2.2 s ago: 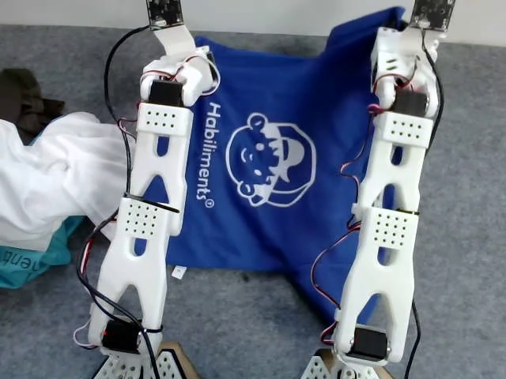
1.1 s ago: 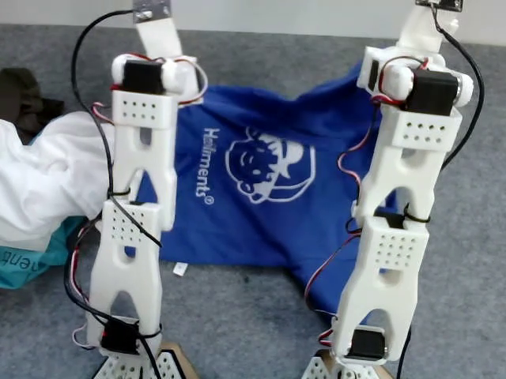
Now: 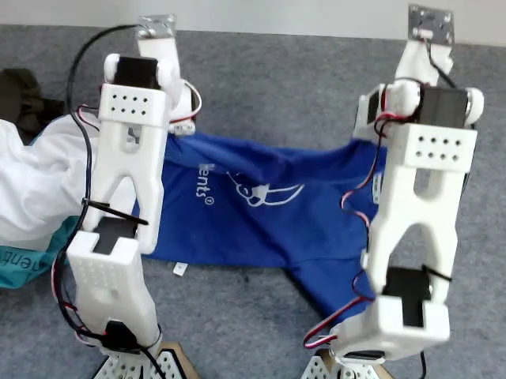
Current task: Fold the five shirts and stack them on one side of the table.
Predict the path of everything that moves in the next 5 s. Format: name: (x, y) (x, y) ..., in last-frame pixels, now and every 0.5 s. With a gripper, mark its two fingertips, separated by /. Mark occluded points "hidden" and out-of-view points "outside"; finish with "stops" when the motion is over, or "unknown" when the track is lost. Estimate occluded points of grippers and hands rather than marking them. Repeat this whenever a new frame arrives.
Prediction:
blue T-shirt: (278, 212) (279, 220) (280, 228) (278, 229) stops
left gripper: (172, 137)/(179, 138) (174, 181)/(180, 182) (172, 216)/(182, 218) (157, 218)/(181, 223) (139, 212)/(176, 216) (151, 194)/(182, 197) (164, 186)/(172, 187) (168, 201)/(174, 203) (165, 233)/(171, 235) (157, 247)/(164, 248) (133, 237)/(139, 237)
right gripper: (367, 144)/(361, 142) (367, 190)/(361, 189) (366, 232)/(360, 231) (365, 252)/(356, 251) (370, 254)/(355, 252) (371, 251)/(359, 250) (369, 243)/(362, 241) (366, 243)/(360, 241) stops

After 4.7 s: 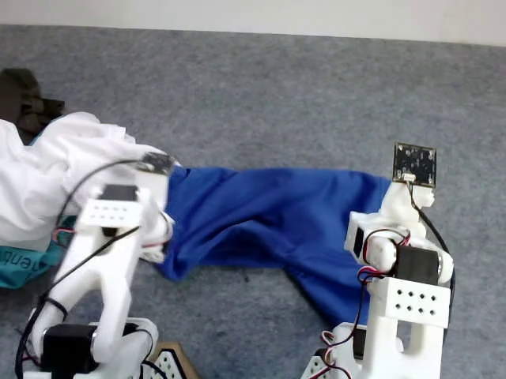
left gripper: (153, 247)/(160, 249) (119, 230)/(125, 229) (133, 210)/(139, 210) (147, 190)/(154, 191) (157, 170)/(164, 171) (154, 162)/(161, 163) (169, 180)/(176, 181) (181, 189)/(188, 190) stops
right gripper: (364, 243)/(358, 242) (364, 243)/(358, 242) (363, 245)/(356, 244) (361, 248)/(355, 246) (360, 249)/(353, 247) (360, 248)/(353, 246) (356, 247)/(350, 246) (341, 248)/(334, 248) (323, 249)/(314, 251) (313, 249)/(302, 252) (308, 280)/(293, 285)

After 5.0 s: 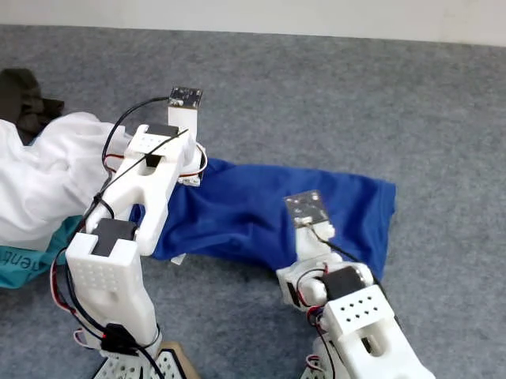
right gripper: (308, 280)/(293, 285) (299, 302)/(285, 309) (305, 297)/(292, 304) (312, 293)/(298, 300) (317, 289)/(304, 297) (315, 287)/(303, 295) (313, 286)/(304, 291) (318, 278)/(312, 282) (318, 290)/(311, 294) (336, 302)/(328, 307) (346, 303)/(336, 309)

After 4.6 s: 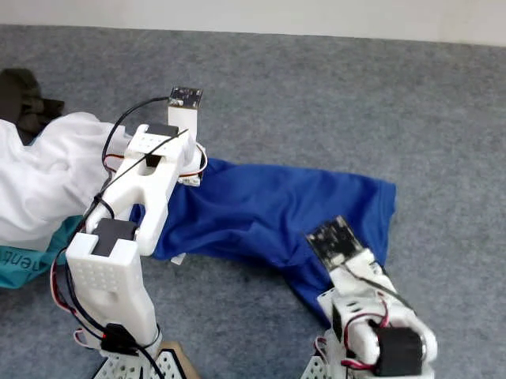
blue T-shirt: (277, 224) (278, 225) (278, 225) (278, 225) (278, 225) (278, 225) (278, 225) (278, 225) (278, 224) (274, 220) (267, 215)
right gripper: (341, 304)/(332, 310) (348, 303)/(337, 308) (354, 302)/(342, 307) (365, 311)/(353, 315) (366, 310)/(354, 314) (382, 267)/(373, 269) (377, 309)/(364, 310) (370, 321)/(358, 321) (362, 316)/(356, 317) (372, 289)/(365, 290) (377, 252)/(371, 253)

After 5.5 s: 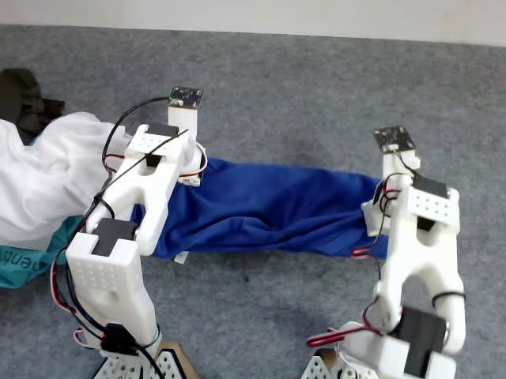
right gripper: (378, 226)/(372, 227) (378, 225)/(369, 227) (360, 261)/(346, 268) (351, 253)/(338, 261) (347, 239)/(337, 246) (344, 226)/(336, 231) (343, 226)/(336, 232) (345, 235)/(336, 244) (347, 245)/(336, 255) (339, 251)/(327, 262) (334, 244)/(324, 253)

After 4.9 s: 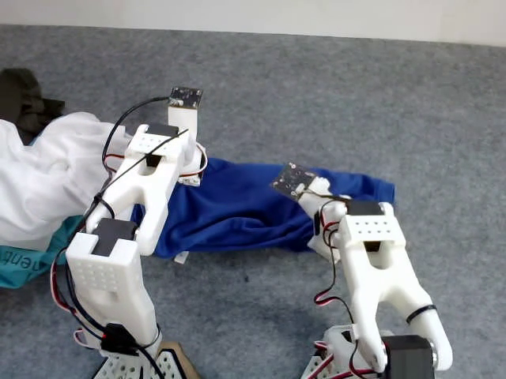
left gripper: (183, 186)/(190, 187) (183, 186)/(190, 187) (183, 186)/(190, 187) (183, 186)/(190, 187) (183, 186)/(190, 187) (181, 185)/(191, 186) (163, 181)/(192, 183) (138, 189)/(184, 191) (138, 199)/(178, 201) (147, 197)/(171, 198) (172, 193)/(180, 195)
right gripper: (335, 243)/(323, 254) (331, 245)/(326, 250) (328, 222)/(323, 227) (324, 208)/(319, 212) (335, 205)/(327, 211) (350, 208)/(338, 215) (358, 250)/(348, 254) (352, 261)/(345, 263) (350, 262)/(344, 265) stops

